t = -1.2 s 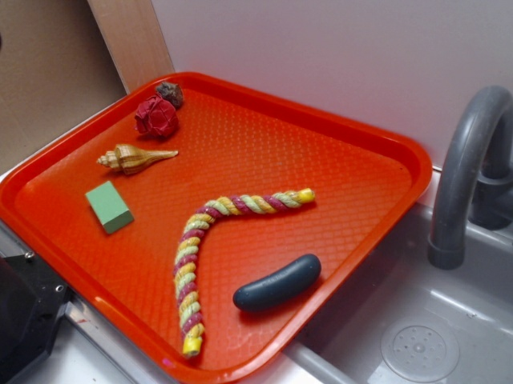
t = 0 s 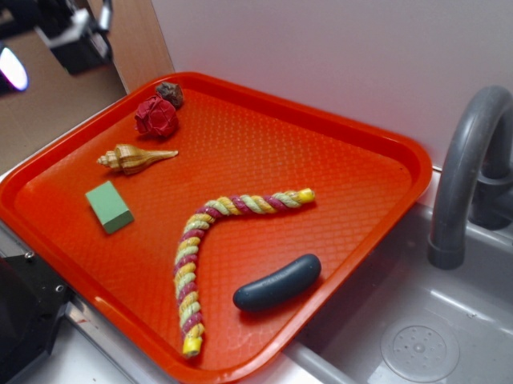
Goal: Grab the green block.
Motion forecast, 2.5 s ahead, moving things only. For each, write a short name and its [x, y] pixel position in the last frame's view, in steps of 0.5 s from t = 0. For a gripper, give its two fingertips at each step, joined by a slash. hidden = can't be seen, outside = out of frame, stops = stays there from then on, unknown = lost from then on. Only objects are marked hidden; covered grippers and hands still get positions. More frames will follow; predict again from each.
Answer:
green block: [110, 207] [110, 207] [110, 207] [110, 207] [109, 208] [115, 166]
robot's right gripper: [21, 81]/[86, 62] [67, 170]/[131, 147] [81, 194]/[140, 176] [89, 206]/[145, 188] [98, 218]/[141, 204] [105, 179]/[149, 181]

